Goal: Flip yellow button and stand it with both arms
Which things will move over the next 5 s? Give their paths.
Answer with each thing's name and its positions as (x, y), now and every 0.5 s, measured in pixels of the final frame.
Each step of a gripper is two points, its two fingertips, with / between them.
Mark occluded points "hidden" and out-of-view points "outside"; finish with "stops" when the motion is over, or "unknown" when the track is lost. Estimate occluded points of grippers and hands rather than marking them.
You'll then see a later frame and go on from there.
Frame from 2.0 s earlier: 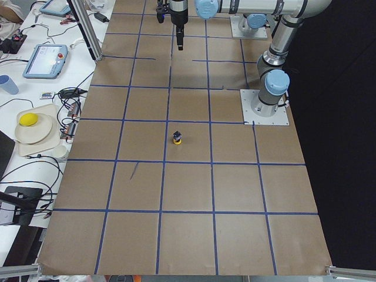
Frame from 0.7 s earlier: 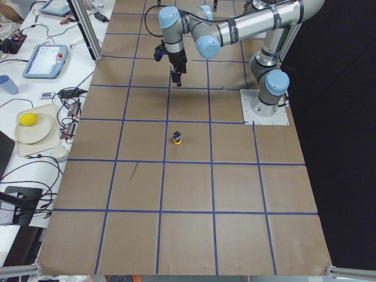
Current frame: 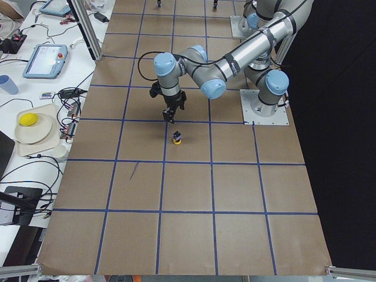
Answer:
yellow push button with black body: (177, 137) (177, 137) (177, 137) (177, 137) (177, 137) (178, 123) (181, 93) (183, 70) hidden hidden hidden
robot's left gripper: (173, 123)/(183, 110) (167, 138)/(180, 127) (170, 141)/(183, 132) (172, 141)/(185, 132) (173, 140)/(183, 133) (175, 133)/(181, 129) (178, 106)/(183, 101) (182, 66)/(185, 59) (180, 30)/(182, 22) (179, 7)/outside (179, 5)/outside

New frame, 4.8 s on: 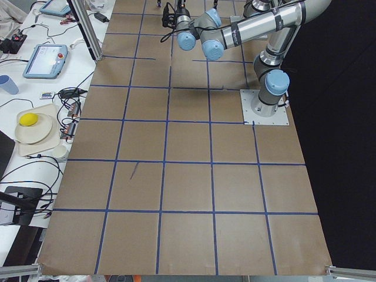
robot's left gripper: (179, 5)/outside (179, 5)/outside (179, 5)/outside (179, 5)/outside (179, 5)/outside (180, 8)/outside (181, 18)/outside (177, 42)/(178, 24) (166, 53)/(170, 38) (170, 52)/(173, 40) (174, 48)/(176, 37)
robot's right gripper: outside outside outside/(184, 1) outside/(184, 1) outside/(181, 1) outside/(180, 1) outside/(178, 2) (174, 2)/(178, 3) (180, 4)/(181, 2) outside outside

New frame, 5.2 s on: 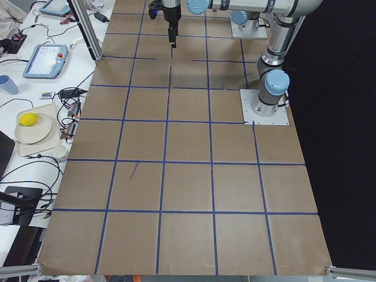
robot's left gripper: (174, 48)/(176, 37) (174, 49)/(176, 37) (174, 49)/(176, 38) (173, 49)/(175, 38) (173, 48)/(175, 37) (171, 47)/(173, 36) (169, 44)/(170, 33) stops
robot's right gripper: outside outside outside outside outside outside (191, 1)/outside outside outside outside outside

